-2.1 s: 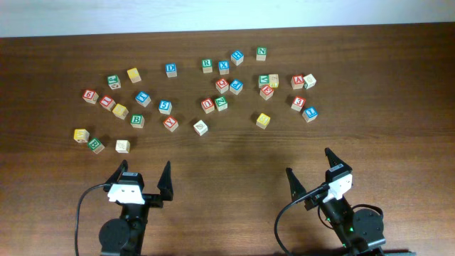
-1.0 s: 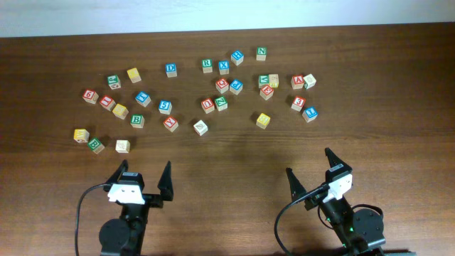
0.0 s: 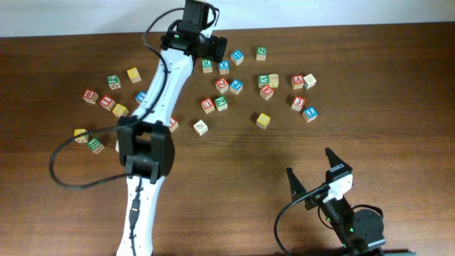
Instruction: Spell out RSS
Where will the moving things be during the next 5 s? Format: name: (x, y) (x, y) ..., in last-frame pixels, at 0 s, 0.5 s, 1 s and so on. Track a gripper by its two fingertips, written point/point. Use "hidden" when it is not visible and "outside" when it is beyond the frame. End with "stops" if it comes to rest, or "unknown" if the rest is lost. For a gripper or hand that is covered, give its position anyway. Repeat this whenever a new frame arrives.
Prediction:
robot's left gripper: (192, 37)/(221, 47) (193, 56)/(215, 57) (195, 68)/(211, 67) (199, 65)/(208, 65) (198, 66)/(203, 66) (193, 44)/(201, 44) (176, 118)/(183, 118) (202, 160)/(208, 159) (207, 158)/(212, 157) (206, 157)/(212, 157) (202, 156)/(215, 156)

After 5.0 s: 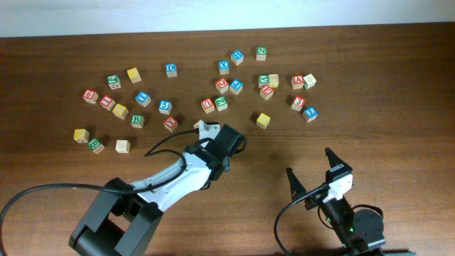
robot's left gripper: (202, 156)/(215, 156) (198, 156)/(218, 156) (80, 101)/(126, 87) (48, 123)/(92, 105) (55, 116)/(99, 99) (54, 112)/(99, 99) (91, 115)/(123, 127) (104, 97)/(130, 109) (116, 103)/(133, 111) (116, 108)/(125, 112) (117, 107)/(123, 109)

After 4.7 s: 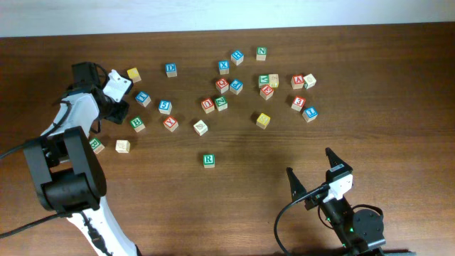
robot's left gripper: (117, 109)/(124, 112) (119, 90)/(124, 91) (227, 116)/(234, 116) (226, 151)/(232, 151) (221, 157)/(227, 157) (221, 158)/(227, 158) (221, 158)/(227, 158) (219, 158)/(230, 157) (222, 155)/(231, 155) (222, 156)/(228, 156) (220, 156)/(226, 156)

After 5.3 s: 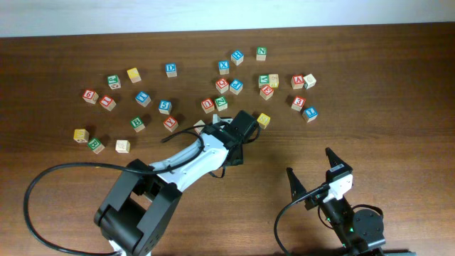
robot's left gripper: (217, 156)/(228, 156) (216, 152)/(229, 151) (217, 124)/(217, 124) (155, 142)/(155, 142) (167, 148)/(167, 148) (193, 153)/(193, 153) (198, 157)/(198, 157) (199, 156)/(199, 156) (196, 162)/(196, 162) (145, 157)/(184, 157) (138, 162)/(178, 162)
robot's right gripper: (289, 169)/(321, 153) (289, 169)/(321, 153) (289, 169)/(321, 153) (289, 169)/(321, 153) (289, 169)/(321, 153) (289, 169)/(321, 153) (289, 169)/(321, 153) (289, 169)/(321, 153) (289, 169)/(321, 153) (287, 170)/(310, 159) (284, 179)/(291, 167)

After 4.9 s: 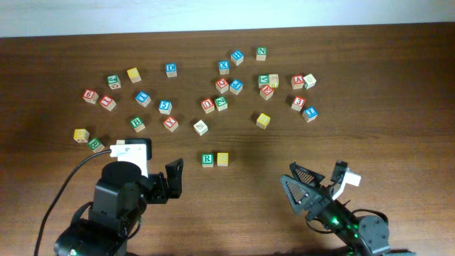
robot's right gripper: (283, 178)/(290, 169) (257, 116)/(286, 116) (244, 114)/(273, 120) (248, 116)/(265, 121) (253, 118)/(261, 121) (258, 119)/(260, 120) (239, 149)/(241, 149) (237, 161)/(239, 161) (237, 153)/(239, 153) (238, 155)/(239, 155) (238, 157)/(239, 157)

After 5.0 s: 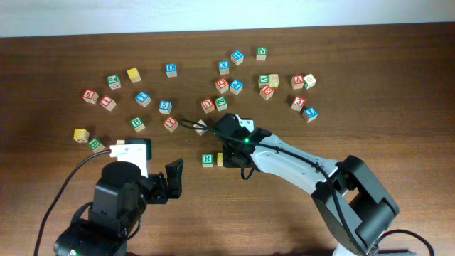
robot's right gripper: (238, 157)/(239, 157) (236, 158)/(237, 158) (233, 159)/(238, 159) (231, 159)/(241, 159) (230, 154)/(239, 154) (252, 138)/(252, 138) (248, 154)/(249, 154) (244, 160)/(244, 160) (240, 160)/(241, 160) stops

